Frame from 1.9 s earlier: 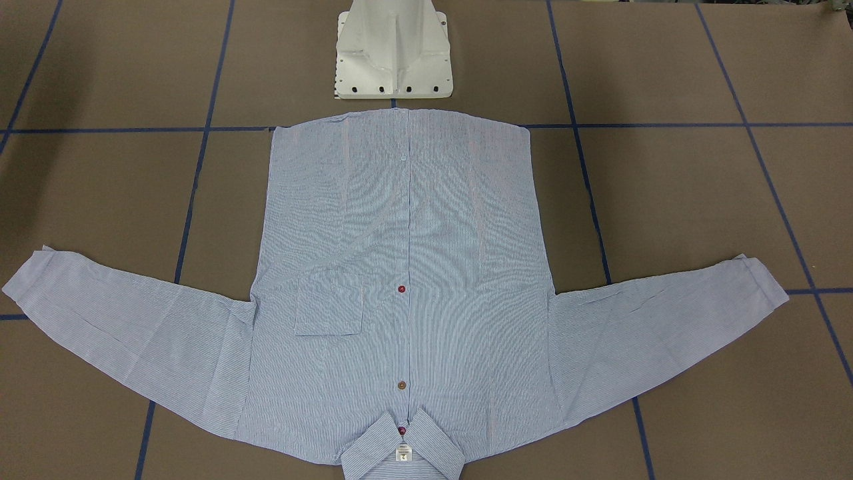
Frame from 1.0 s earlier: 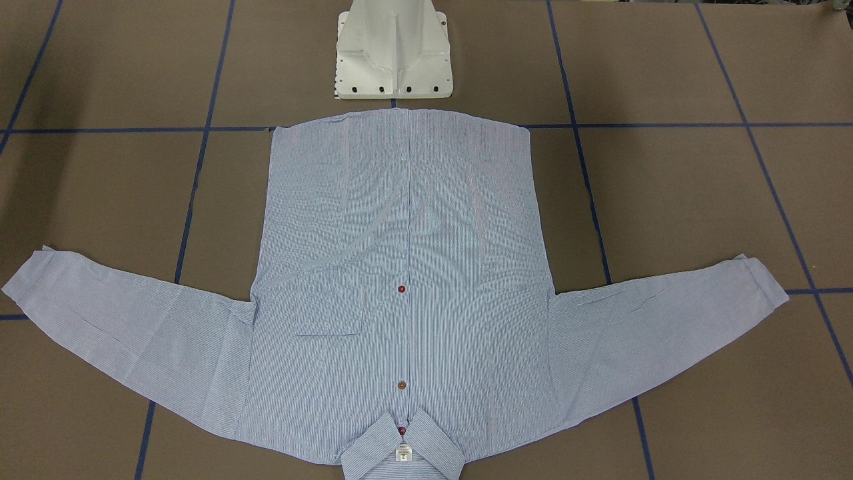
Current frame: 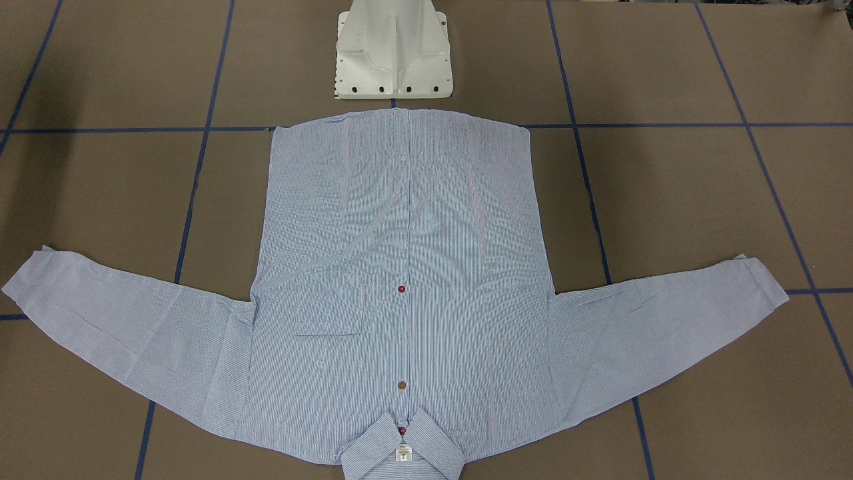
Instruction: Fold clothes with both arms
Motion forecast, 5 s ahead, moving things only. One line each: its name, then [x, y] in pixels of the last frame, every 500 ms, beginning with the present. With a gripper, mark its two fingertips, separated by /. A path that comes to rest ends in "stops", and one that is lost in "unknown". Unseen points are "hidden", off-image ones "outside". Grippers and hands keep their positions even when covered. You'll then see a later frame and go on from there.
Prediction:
light blue striped shirt: [401, 301] [401, 301] [401, 301] [401, 301] [401, 301] [401, 301] [402, 301] [406, 301] [422, 300] [438, 299] [446, 299]
robot's right gripper: outside outside [17, 248]/outside [39, 256]/[7, 251] [50, 259]/[23, 255] [49, 260]/[36, 258] [46, 257]/[46, 257] [81, 278]/[81, 278] [229, 309]/[229, 309] [374, 295]/[373, 295] [461, 282]/[460, 282]

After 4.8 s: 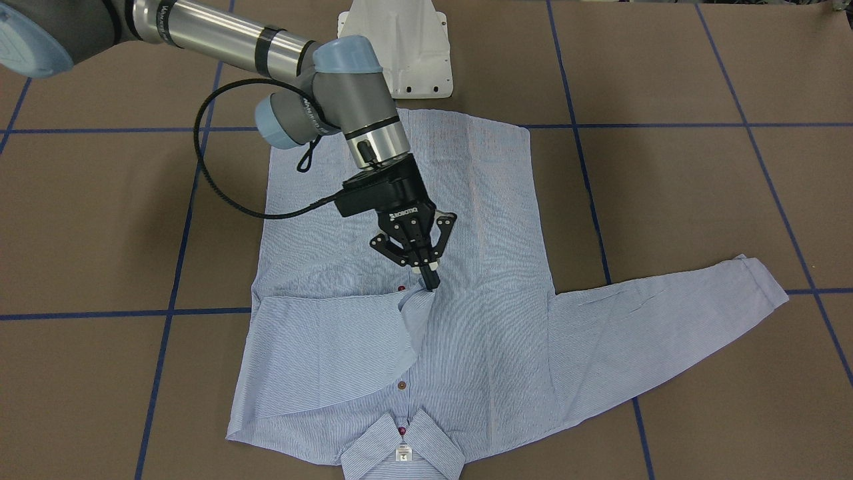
robot's left gripper: outside outside outside outside outside outside/[806, 220] [818, 267]/[765, 252] [806, 268]/[764, 258] [780, 266]/[751, 260] [766, 266]/[741, 260] [752, 268]/[747, 266]
robot's right gripper: [434, 288]/[433, 288] [471, 275]/[470, 275] [482, 270]/[473, 269] [515, 267]/[469, 261] [470, 319]/[408, 306] [328, 322]/[257, 321] [124, 268]/[46, 283] [83, 251]/[4, 267] stops

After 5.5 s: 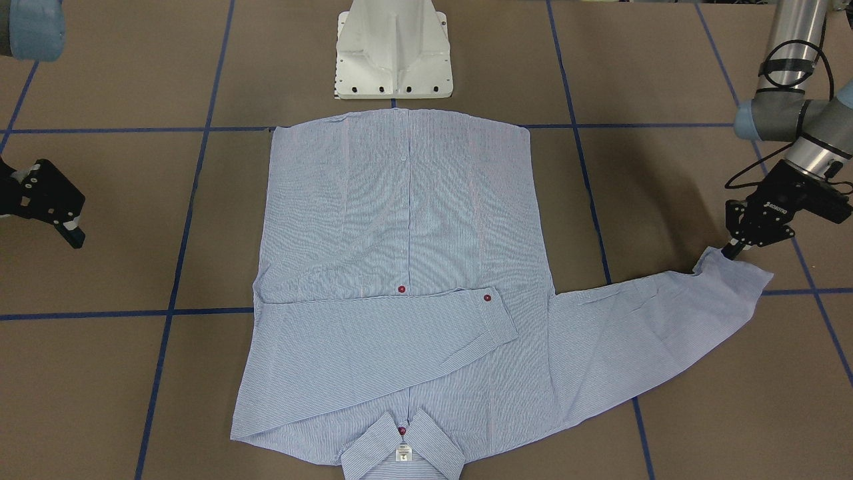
light blue striped shirt: [445, 299] [432, 298] [419, 297] [405, 296] stops
robot's left gripper: [725, 257]/[725, 257] [669, 254]/[669, 253] [518, 260]/[518, 259] [396, 255]/[395, 255] [358, 262]/[358, 262] [339, 247]/[338, 246] [353, 242]/[325, 229] [422, 213]/[376, 192] [497, 177]/[454, 158] [529, 158]/[488, 147] [545, 150]/[507, 142]
robot's right gripper: [80, 244]/[1, 260] [80, 243]/[1, 260] [80, 243]/[1, 259] [80, 244]/[1, 260] [80, 244]/[1, 261] [80, 244]/[1, 260] [101, 238]/[26, 251] [207, 200]/[146, 203] [252, 145]/[200, 144] [267, 126]/[220, 123] [269, 125]/[221, 123]

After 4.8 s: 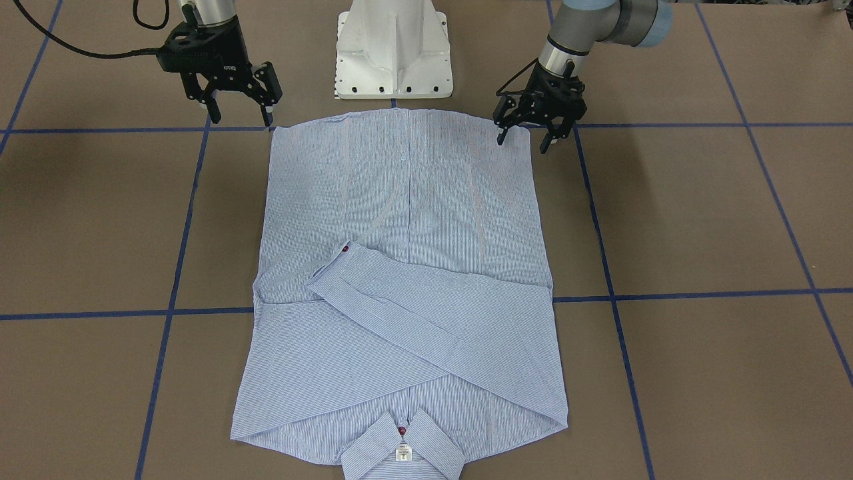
robot's left gripper: [540, 153]/[501, 145] [542, 147]/[508, 141] [532, 144]/[513, 141] [530, 141]/[511, 138] [520, 138]/[519, 138] [516, 131]/[516, 131] [506, 122]/[506, 122] stops
robot's right gripper: [269, 125]/[221, 123] [270, 125]/[222, 122] [271, 124]/[224, 122] [272, 123]/[224, 121] [272, 123]/[225, 121] [273, 123]/[226, 121] [263, 128]/[220, 129] [263, 128]/[227, 129] [268, 134]/[243, 134] [275, 136]/[254, 135] [284, 133]/[266, 132]

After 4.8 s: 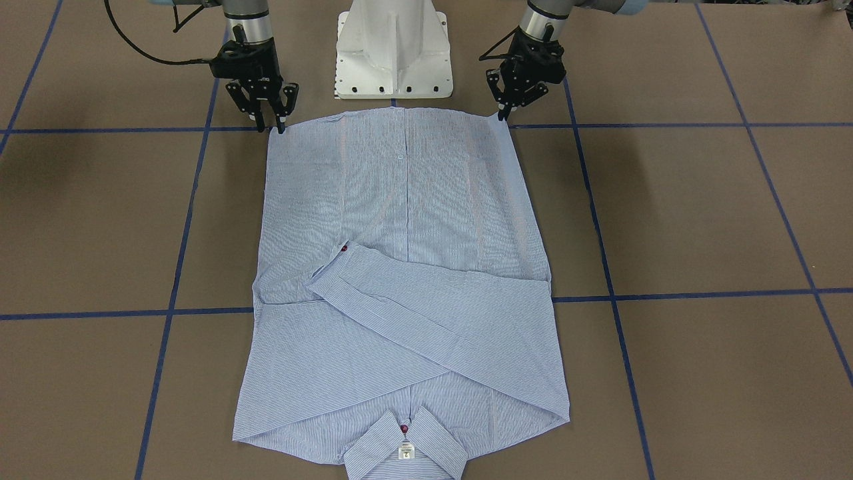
light blue striped shirt: [403, 295] [403, 295] [403, 295] [403, 288] [402, 261] [400, 213] [400, 207] [402, 239] [405, 271] [403, 278] [401, 279]
robot's left gripper: [501, 121]/[500, 121] [500, 120]/[500, 120] [500, 120]/[500, 120] [498, 113]/[498, 113] [504, 64]/[504, 64] [515, 9]/[515, 9] [532, 80]/[532, 80] [549, 184]/[549, 184] [553, 254]/[553, 254] [557, 309]/[557, 309] [554, 323]/[553, 323]
robot's right gripper: [282, 133]/[263, 132] [283, 134]/[267, 132] [277, 133]/[269, 132] [273, 129]/[272, 129] [256, 63]/[256, 63] [242, 24]/[242, 24] [221, 68]/[220, 67] [229, 188]/[228, 188] [234, 276]/[233, 276] [236, 326]/[235, 326] [245, 340]/[244, 340]

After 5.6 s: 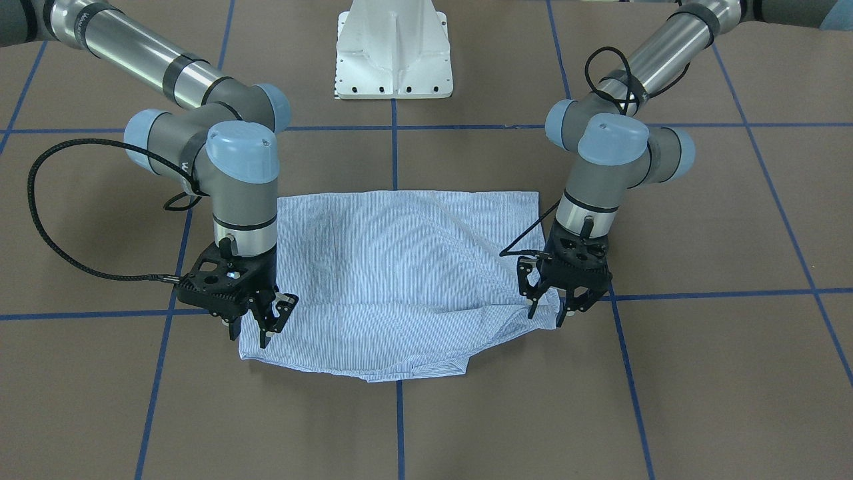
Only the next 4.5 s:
robot's left gripper: [556, 324]/[533, 317] [584, 286]/[534, 267] [586, 251]/[541, 233] [555, 219]/[520, 202] [533, 210]/[521, 204] [537, 208]/[524, 203] [541, 206]/[531, 202] [534, 202]/[534, 202] [542, 199]/[542, 199] [550, 189]/[550, 189]
robot's right gripper: [264, 344]/[238, 337] [261, 321]/[206, 311] [258, 314]/[204, 305] [260, 313]/[205, 304] [260, 313]/[205, 304] stops

